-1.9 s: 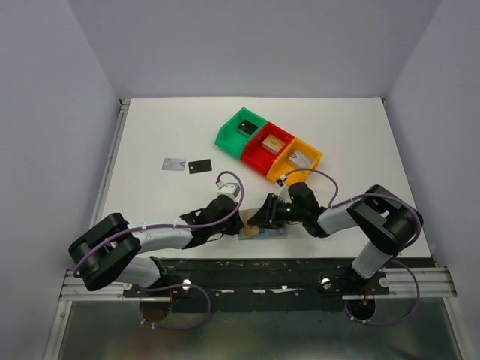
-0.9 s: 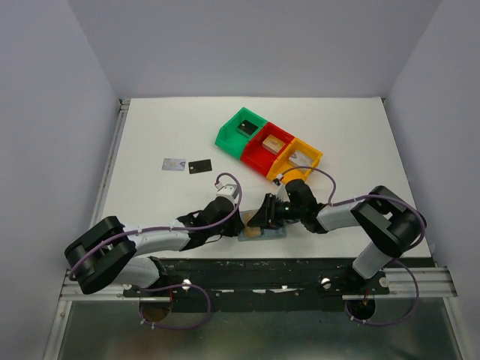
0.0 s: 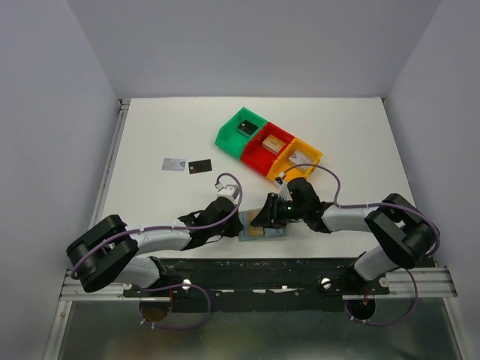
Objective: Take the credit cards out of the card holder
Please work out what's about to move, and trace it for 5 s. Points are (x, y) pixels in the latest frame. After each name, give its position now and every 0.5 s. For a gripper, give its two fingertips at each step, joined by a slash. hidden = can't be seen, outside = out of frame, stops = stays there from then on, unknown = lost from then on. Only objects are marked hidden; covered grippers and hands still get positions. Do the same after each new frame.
gold credit card: (256, 223) (257, 223) (259, 222) (261, 220) (265, 215) (268, 211) (267, 217) (263, 228) (265, 231) (260, 226) (249, 211)
robot's left gripper: (243, 226)/(243, 226) (243, 226)/(243, 226) (243, 226)/(243, 226) (242, 226)/(242, 226) (241, 226)/(241, 226) (230, 224)/(241, 225) (226, 197)/(242, 201) (244, 206)/(252, 216) (256, 217)/(260, 226) (260, 225)/(260, 225) (235, 205)/(235, 205)
robot's right gripper: (251, 224)/(255, 225) (253, 223)/(257, 224) (255, 222)/(258, 223) (261, 225)/(261, 225) (265, 225)/(265, 225) (270, 219)/(270, 219) (268, 219)/(268, 219) (265, 231)/(265, 231) (265, 236)/(265, 236) (265, 237)/(265, 232) (261, 218)/(267, 213)

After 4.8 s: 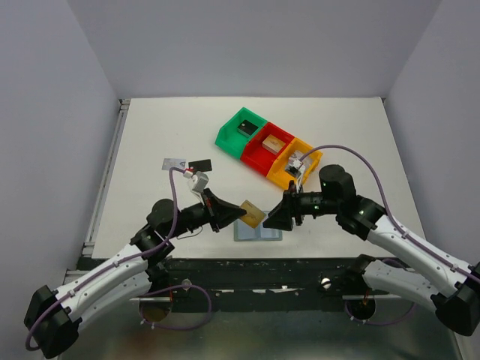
gold credit card: (252, 214) (244, 208) (240, 201) (245, 194) (250, 186) (248, 187) (246, 187) (234, 184) (230, 183) (228, 186) (224, 187)
robot's left gripper: (246, 210)/(246, 210) (231, 202)/(231, 202) (232, 200)/(232, 200) (231, 199)/(232, 199) (211, 194)/(223, 195) (212, 202)/(225, 201) stops
robot's right gripper: (263, 224)/(268, 216) (253, 211)/(258, 209) (250, 207)/(251, 206) (249, 207)/(249, 207) (260, 189)/(260, 189) (268, 201)/(268, 201) (253, 188)/(253, 188) (240, 184)/(240, 184) (238, 184)/(238, 184) (238, 184)/(241, 184) (247, 180)/(253, 180)

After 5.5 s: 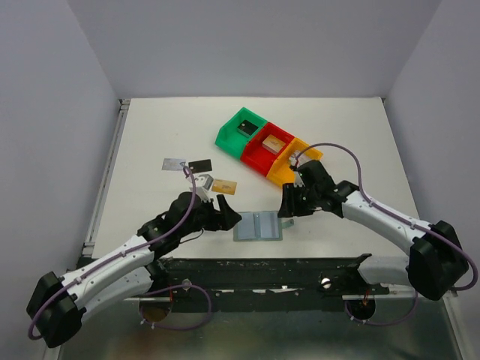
robot's left gripper: (224, 214)/(240, 215) (225, 210)/(243, 211) (229, 210)/(246, 211) (240, 212)/(255, 215) (255, 217)/(268, 221) (256, 219)/(268, 223) (259, 219)/(271, 223) (260, 220)/(272, 225) (261, 220)/(270, 223) stops
robot's right gripper: (279, 215)/(289, 214) (286, 225)/(299, 225) (287, 225)/(289, 225) (281, 218)/(281, 218) (278, 221)/(278, 221) stops

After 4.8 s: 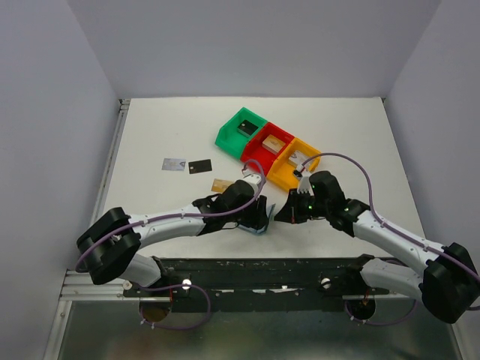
robot's left gripper: (257, 217)/(268, 221) (260, 219)/(268, 223) (257, 216)/(268, 220) (257, 216)/(268, 221) (259, 216)/(267, 220) (254, 213)/(262, 217) (246, 209)/(255, 212) (233, 213)/(243, 214) (244, 200)/(253, 202) (248, 205)/(254, 206) (242, 209)/(247, 210)
robot's right gripper: (276, 218)/(276, 218) (277, 219)/(277, 219) (279, 220)/(279, 220) (278, 216)/(278, 216) (278, 214)/(278, 214) (279, 215)/(279, 215) (279, 212)/(279, 212) (280, 207)/(280, 207) (285, 214)/(285, 214) (289, 220)/(293, 219) (280, 205)/(286, 204)

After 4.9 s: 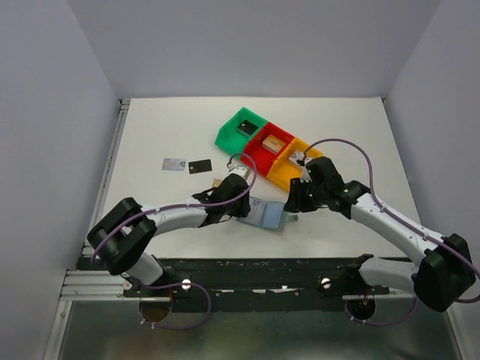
robot's left gripper: (244, 207)/(250, 208) (239, 214)/(243, 215) (239, 218)/(243, 219) (236, 214)/(243, 215) (243, 213)/(245, 214) (243, 216)/(244, 216) (245, 215)/(245, 215) (242, 215)/(246, 215) (242, 216)/(244, 216) (243, 216)/(243, 216) (247, 216)/(247, 216)
robot's right gripper: (285, 208)/(293, 207) (265, 209)/(270, 210) (262, 212)/(267, 214) (261, 213)/(266, 215) (259, 215)/(264, 216) (259, 216)/(264, 218) (257, 215)/(262, 217) (258, 215)/(262, 217) (257, 217)/(261, 218) (255, 214)/(259, 216) (254, 214)/(258, 215)

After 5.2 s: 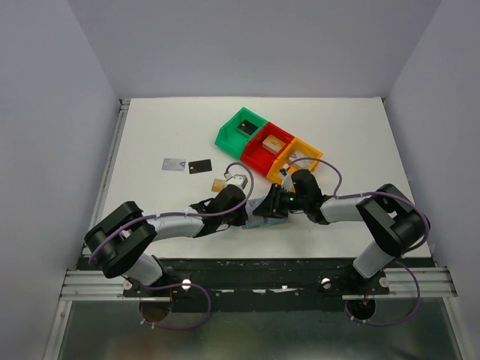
silver credit card: (254, 213) (255, 213) (257, 214) (258, 214) (259, 214) (260, 214) (263, 213) (265, 212) (268, 213) (272, 211) (275, 205)
robot's right gripper: (253, 213)/(257, 214) (251, 214)/(255, 215) (253, 217)/(257, 218) (254, 217)/(258, 218) (256, 217)/(259, 218) (258, 217)/(261, 218) (260, 217)/(263, 217) (262, 216)/(264, 217) (265, 216)/(265, 216) (272, 217)/(272, 217) (277, 211)/(277, 211)

